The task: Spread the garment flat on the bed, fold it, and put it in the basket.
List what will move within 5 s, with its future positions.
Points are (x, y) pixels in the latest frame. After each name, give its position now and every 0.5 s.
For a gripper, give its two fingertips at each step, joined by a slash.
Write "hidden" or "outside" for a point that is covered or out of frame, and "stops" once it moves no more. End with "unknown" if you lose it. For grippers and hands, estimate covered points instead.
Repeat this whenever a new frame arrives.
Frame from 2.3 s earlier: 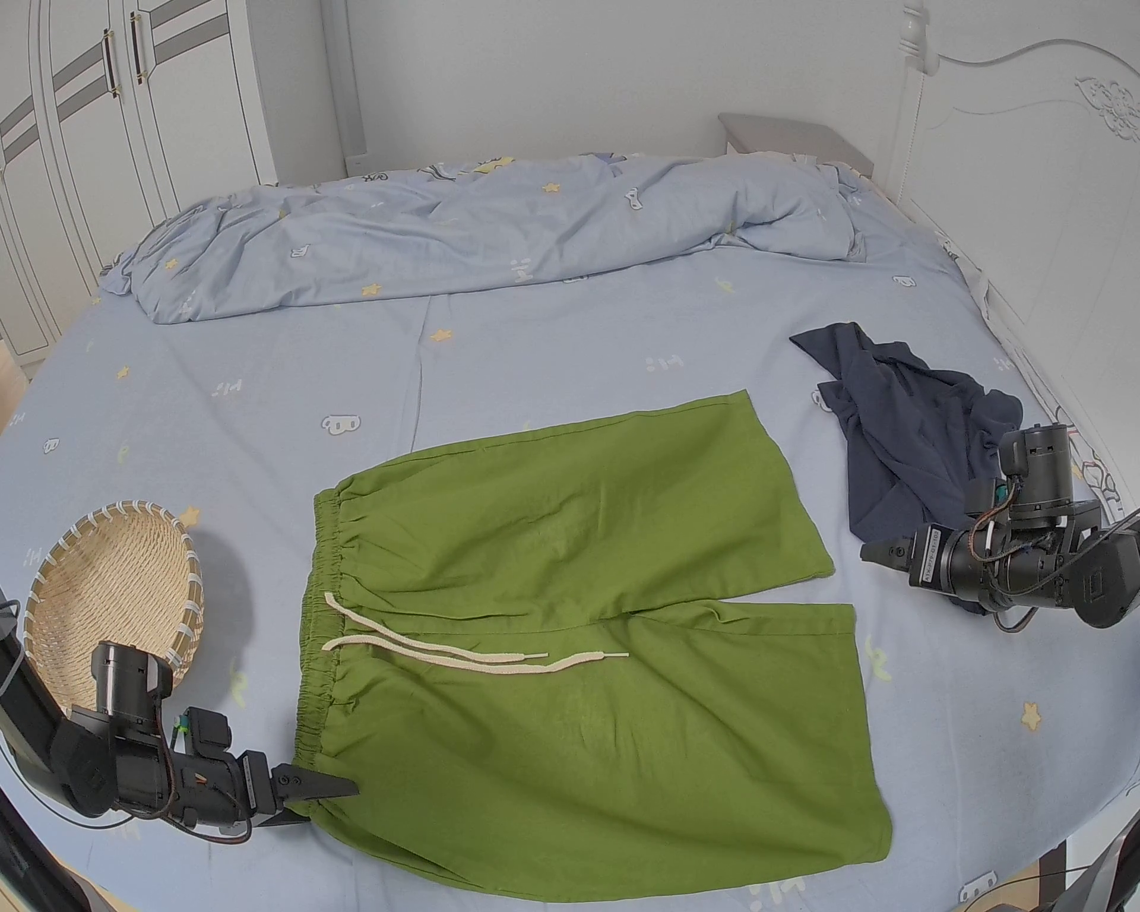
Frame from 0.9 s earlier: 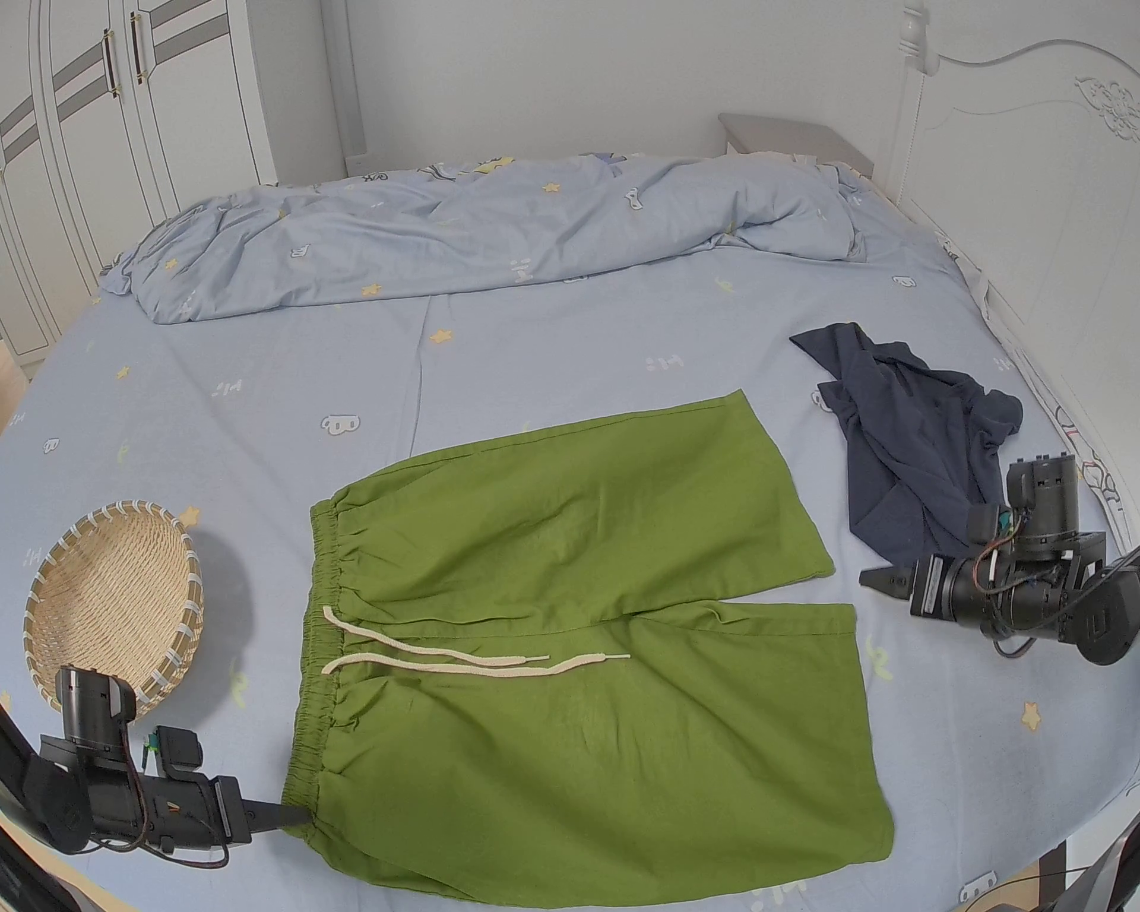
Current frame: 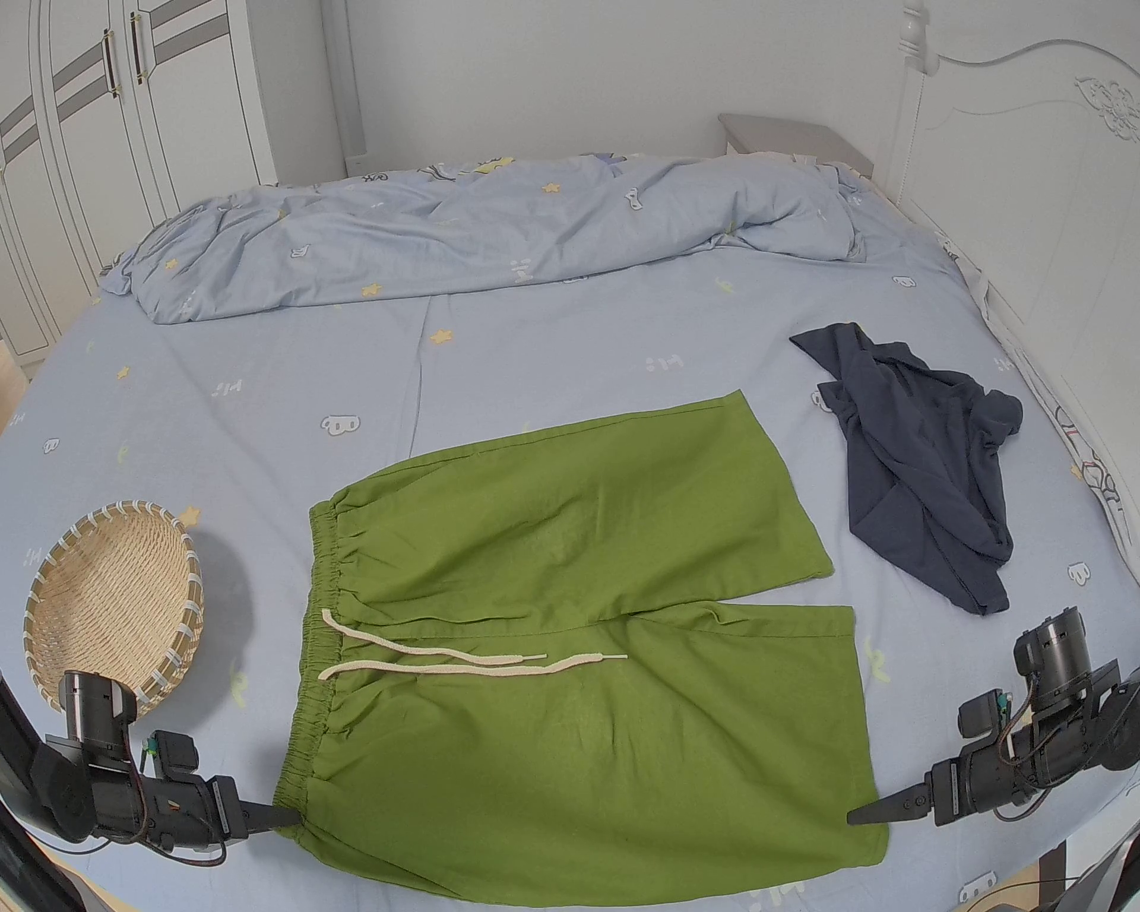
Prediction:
green shorts: (584, 659) (584, 659) (584, 659) (584, 659) (584, 661) (584, 664) (577, 591) (569, 541) (566, 515) (566, 510) (563, 522)
robot's left gripper: (292, 815)/(297, 814) (294, 817)/(298, 815) (295, 817)/(299, 815) (294, 817)/(299, 815) (292, 817)/(297, 816) (282, 807)/(287, 806) (244, 680)/(250, 677) (234, 542)/(240, 538) (256, 498)/(261, 494) (274, 507)/(279, 503) (280, 523)/(285, 519)
robot's right gripper: (851, 817)/(902, 805) (834, 865)/(878, 850) (821, 865)/(861, 852) (835, 855)/(864, 846) (860, 858)/(862, 857) (868, 860)/(870, 859) (908, 660)/(911, 659) (876, 447)/(880, 447) (824, 371)/(828, 372) (815, 377)/(819, 378) (799, 410)/(803, 411)

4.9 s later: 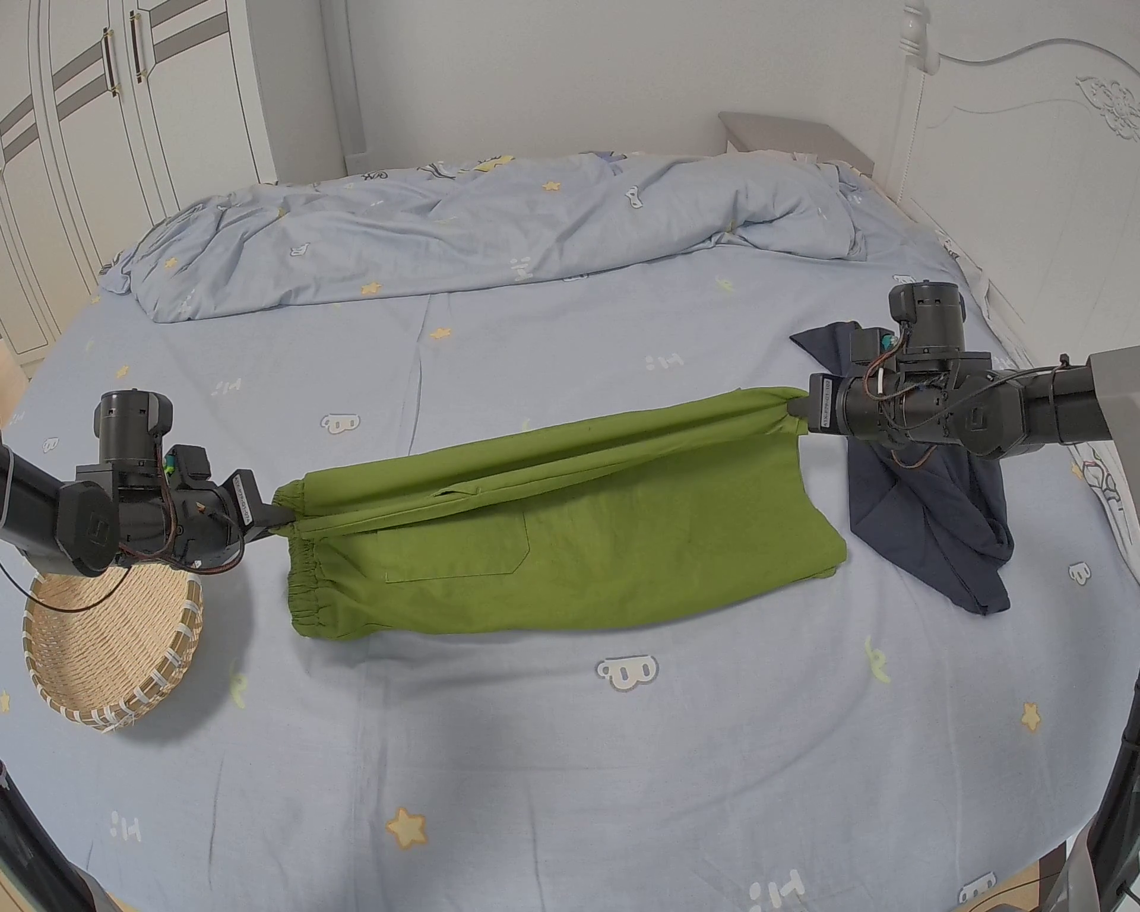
robot's left gripper: (278, 520)/(284, 516) (289, 527)/(294, 523) (289, 535)/(346, 494) (318, 512)/(376, 467) (331, 447)/(377, 391) (318, 446)/(362, 386) (282, 521)/(325, 461) (307, 563)/(356, 517) (328, 562)/(377, 514) (323, 558)/(364, 507) (323, 560)/(363, 509)
robot's right gripper: (803, 406)/(807, 406) (792, 420)/(797, 420) (752, 425)/(816, 432) (760, 433)/(823, 441) (780, 409)/(842, 427) (796, 412)/(855, 436) (812, 415)/(862, 444) (809, 423)/(859, 452) (808, 427)/(858, 456) (808, 432)/(858, 461) (808, 436)/(859, 465)

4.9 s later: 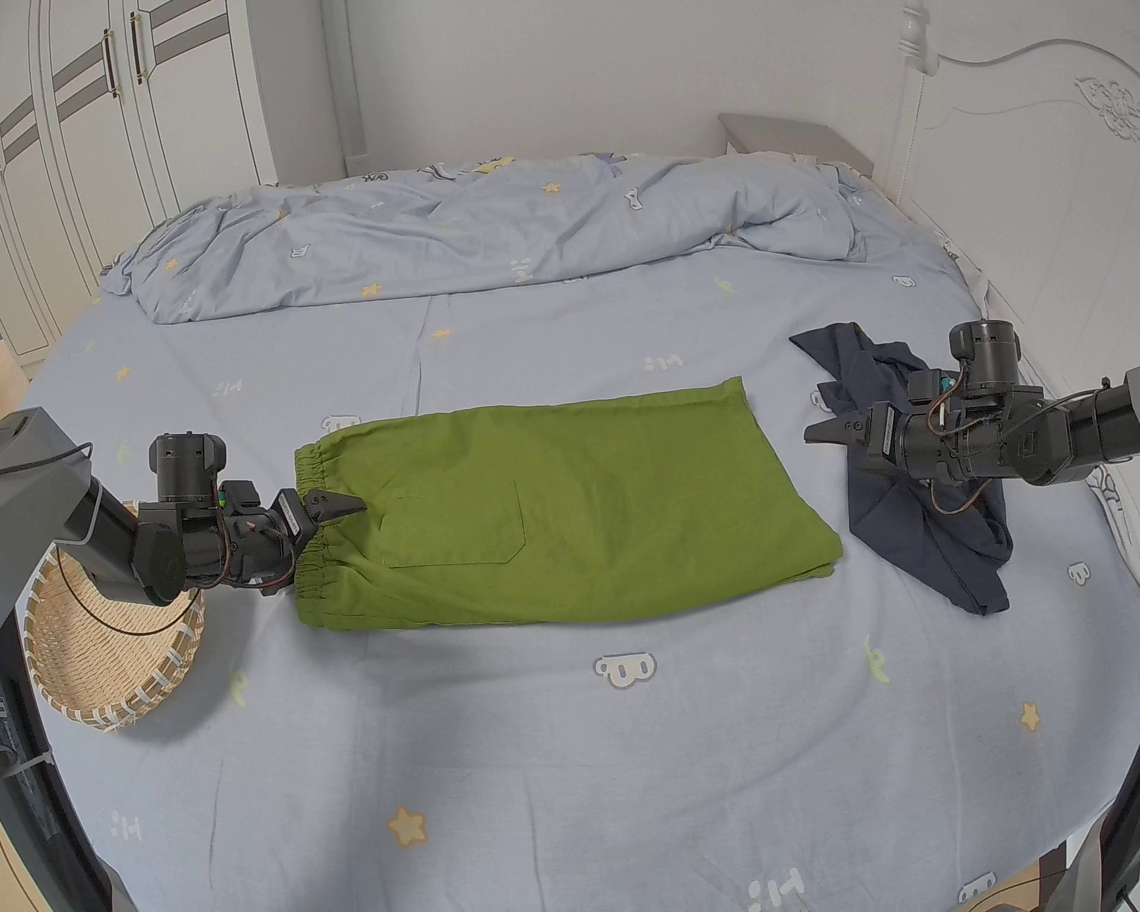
green shorts: (556, 509) (552, 508) (546, 504) (543, 502) (543, 502) (542, 504) (540, 508) (547, 582) (556, 696) (553, 756) (536, 757)
robot's left gripper: (320, 561)/(360, 508) (345, 543)/(352, 535) (332, 509)/(339, 501) (330, 503)/(337, 495) (329, 503)/(336, 495) (330, 504)/(336, 495) (330, 509)/(337, 500) (307, 591)/(315, 584) (287, 723)/(296, 721) (285, 755)/(294, 754) (280, 750)/(289, 749)
robot's right gripper: (808, 436)/(858, 464) (808, 439)/(859, 467) (809, 479)/(861, 503) (789, 518)/(842, 536) (767, 536)/(819, 555) (781, 550)/(802, 558) (796, 550)/(800, 552) (837, 584)/(842, 585) (890, 765)/(895, 764) (902, 814)/(908, 811) (876, 805)/(931, 783)

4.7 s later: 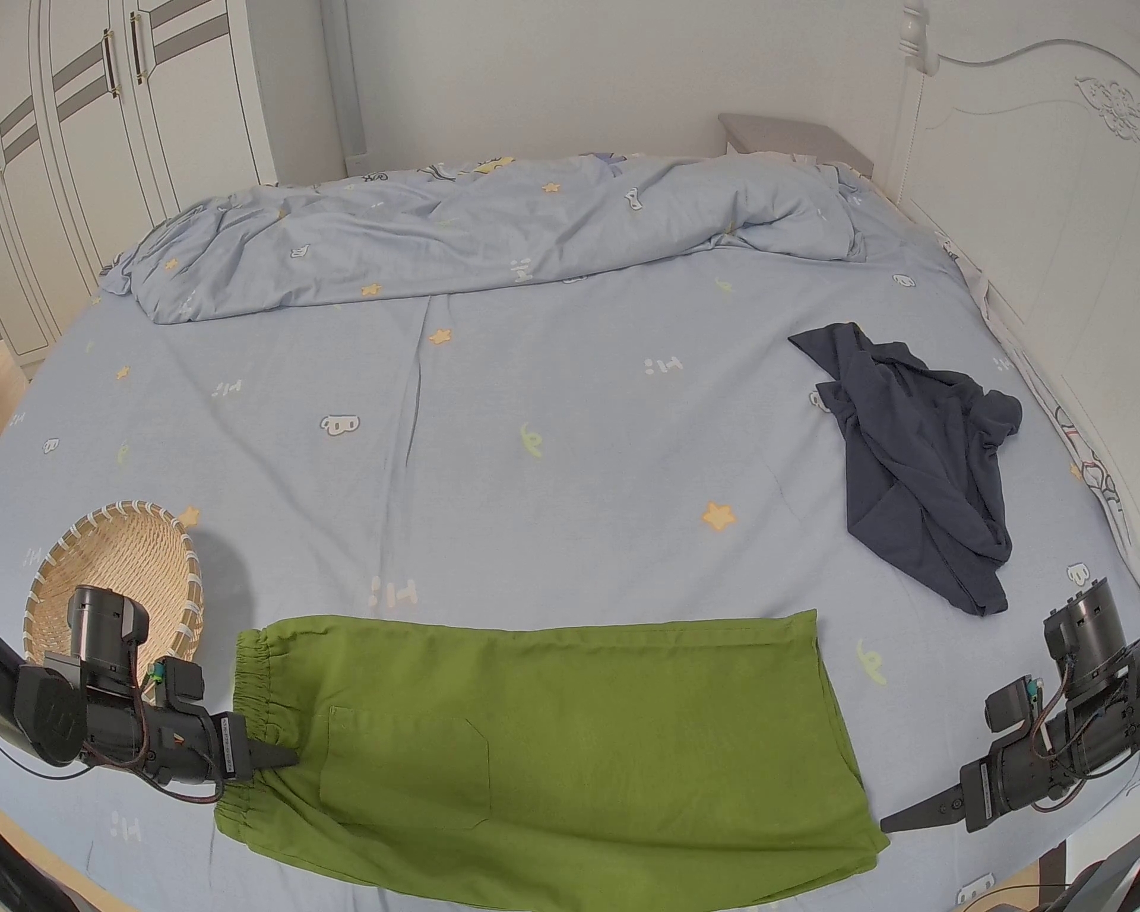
green shorts: (549, 761) (527, 755) (490, 737) (486, 721) (548, 725) (586, 737) (614, 750) (643, 762) (643, 762) (643, 762) (654, 768)
robot's left gripper: (285, 755)/(294, 754) (258, 732)/(267, 731) (206, 678)/(215, 678) (229, 621)/(240, 619) (408, 626)/(427, 625) (608, 653)/(631, 651) (644, 670)/(780, 648) (565, 666)/(687, 628) (448, 706)/(525, 681) (490, 746)/(565, 730) (571, 782)/(640, 778)
robot's right gripper: (885, 825)/(923, 808) (881, 720)/(936, 706) (871, 645)/(928, 645) (870, 646)/(927, 646) (870, 646)/(927, 647) (868, 651)/(926, 650) (865, 656)/(923, 656) (864, 656)/(922, 656) (861, 593)/(918, 599) (857, 577)/(914, 583) (857, 583)/(914, 589)

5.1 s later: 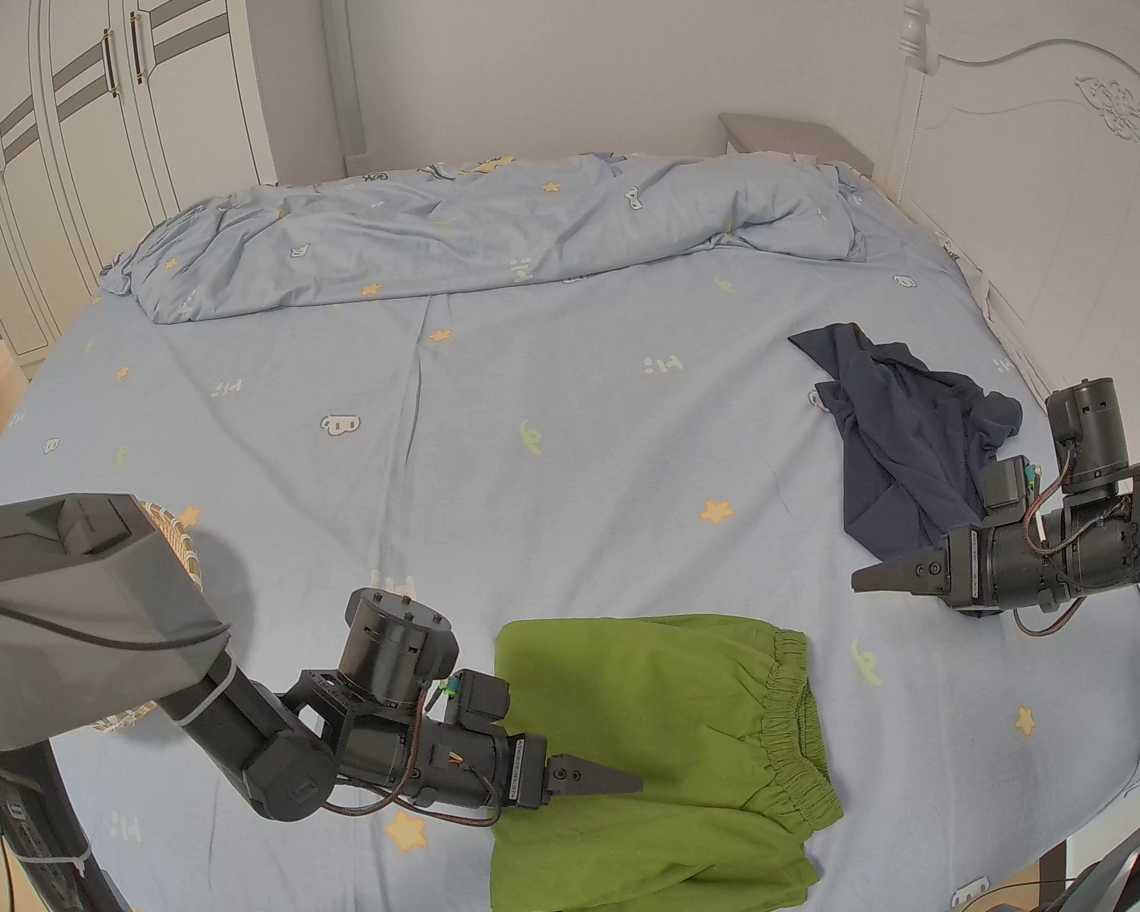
green shorts: (657, 770) (574, 744) (490, 718) (466, 714) (468, 723) (481, 737) (454, 680) (395, 606) (317, 527) (262, 572) (263, 595)
robot's left gripper: (571, 785)/(638, 780) (559, 747)/(565, 746) (422, 695)/(427, 693) (392, 694)/(397, 693) (407, 718)/(413, 717) (427, 736)/(434, 737) (442, 682)/(453, 687) (377, 583)/(387, 590) (249, 432)/(255, 434) (198, 495)/(203, 495) (198, 626)/(203, 625)
robot's right gripper: (856, 582)/(913, 587) (857, 580)/(914, 586) (857, 582)/(914, 586) (848, 594)/(906, 594) (850, 592)/(907, 592) (854, 593)/(910, 593) (861, 589)/(917, 589) (886, 573)/(939, 572) (895, 565)/(946, 564) (894, 572)/(945, 568) (865, 620)/(926, 599)

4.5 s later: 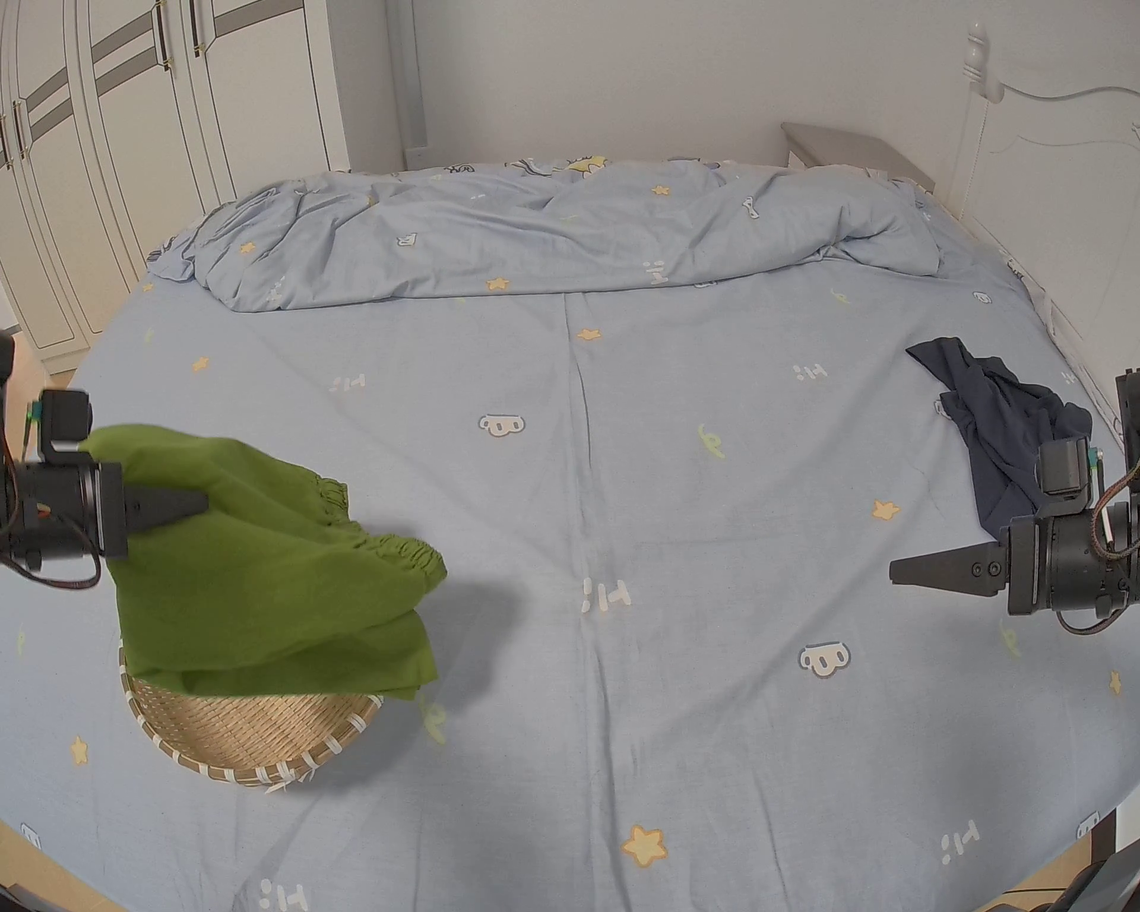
green shorts: (262, 572) (263, 595) (263, 619) (263, 634) stops
robot's left gripper: (198, 495)/(203, 495) (198, 626)/(203, 625) (195, 652)/(233, 640) (152, 607)/(206, 594) (78, 583)/(137, 595) (102, 743)/(177, 830) (153, 854)/outside (40, 770)/(119, 811) (47, 762)/(127, 804) stops
robot's right gripper: (894, 572)/(945, 568) (865, 620)/(926, 599) (860, 627)/(923, 604) (863, 624)/(926, 601) (925, 661)/(998, 627) (1071, 757)/(1135, 708) (1101, 817)/outside (1124, 754)/outside (1075, 741)/(1135, 698) (1056, 761)/(1120, 713) (1053, 765)/(1114, 713)

